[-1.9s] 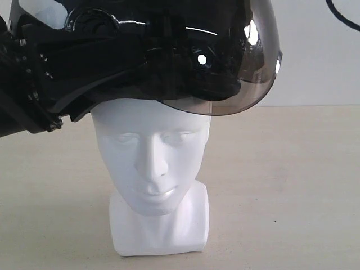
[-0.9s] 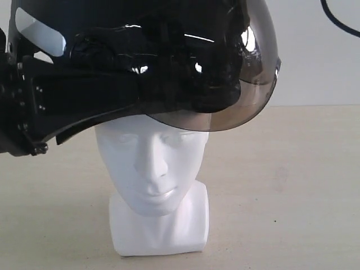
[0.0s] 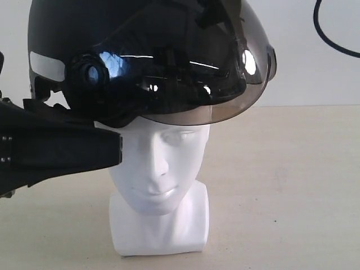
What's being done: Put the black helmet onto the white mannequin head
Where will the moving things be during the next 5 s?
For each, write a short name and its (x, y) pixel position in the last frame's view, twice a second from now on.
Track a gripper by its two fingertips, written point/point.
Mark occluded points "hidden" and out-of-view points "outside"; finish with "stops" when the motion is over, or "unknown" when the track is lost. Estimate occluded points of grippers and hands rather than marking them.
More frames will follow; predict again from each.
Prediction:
black helmet with tinted visor: (147, 49) (149, 49) (154, 54) (157, 58) stops
left gripper: (121, 148)/(111, 124) (116, 166)/(108, 122) (103, 215)/(96, 201) (98, 234)/(94, 226) (68, 80)/(64, 82) outside outside outside outside outside outside

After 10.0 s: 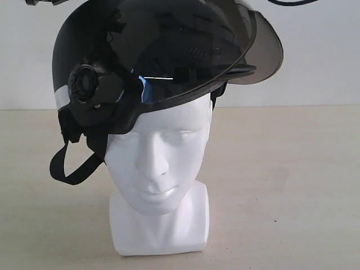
black helmet with tinted visor: (157, 59) (157, 59) (157, 59) (157, 59) (158, 60) (159, 62) (160, 63) (161, 65) stops
right gripper: outside outside outside outside outside outside (133, 8)/(130, 5) (131, 15)/(128, 11) (129, 20)/(126, 16) outside outside

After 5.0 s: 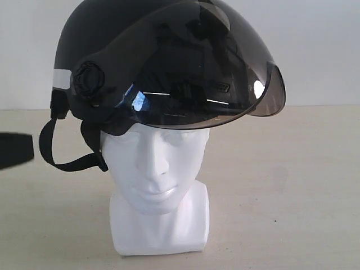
left gripper: (33, 146)/(30, 150) (34, 151)/(39, 153) (36, 157)/(47, 156) (42, 155)/(55, 153) (58, 157)/(67, 156) (63, 158)/(64, 157) (63, 158)/(64, 157) (63, 158)/(64, 157) (60, 158)/(61, 157) stops

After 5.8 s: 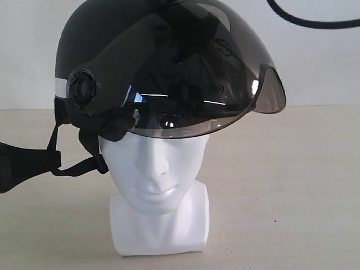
black helmet with tinted visor: (163, 69) (162, 71) (161, 74) (160, 78) (159, 85) stops
left gripper: (60, 160)/(61, 159) (62, 163)/(63, 161) (62, 164)/(63, 163) (62, 165)/(63, 164) (63, 166)/(64, 165) (64, 168)/(65, 167) (58, 160)/(58, 159) (40, 136)/(40, 135) (17, 92)/(16, 91) (5, 59)/(3, 58) (19, 61)/(18, 60)
right gripper: (155, 7)/(152, 3) (159, 7)/(155, 3) (160, 9)/(156, 5) (160, 19)/(155, 14) (164, 37)/(160, 32) (169, 50)/(164, 45) (190, 44)/(183, 38) (243, 25)/(230, 16) (279, 13)/(262, 2) outside (321, 53)/(319, 43)

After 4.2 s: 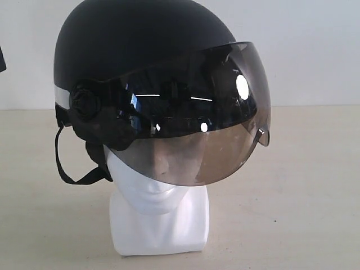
black helmet with tinted visor: (159, 88) (159, 88) (159, 88) (159, 88) (158, 89) (159, 88) (155, 90) (151, 91) (145, 90) (143, 90) (148, 91)
left gripper: (4, 59)/(2, 58) (6, 59)/(4, 58) (29, 63)/(28, 61) (37, 73)/(35, 71) (42, 86)/(41, 84) (52, 92)/(51, 91) (53, 83)/(53, 82) (54, 82)/(54, 80) (56, 90)/(56, 89) (58, 95)/(58, 93) (61, 96)/(61, 94)
right gripper: outside outside (321, 53)/(319, 43) (274, 69)/(271, 60) (263, 80)/(260, 71) (262, 75)/(259, 65) (258, 82)/(254, 71) (254, 86)/(249, 74) (246, 90)/(240, 77) (241, 96)/(234, 82) (247, 86)/(240, 73)

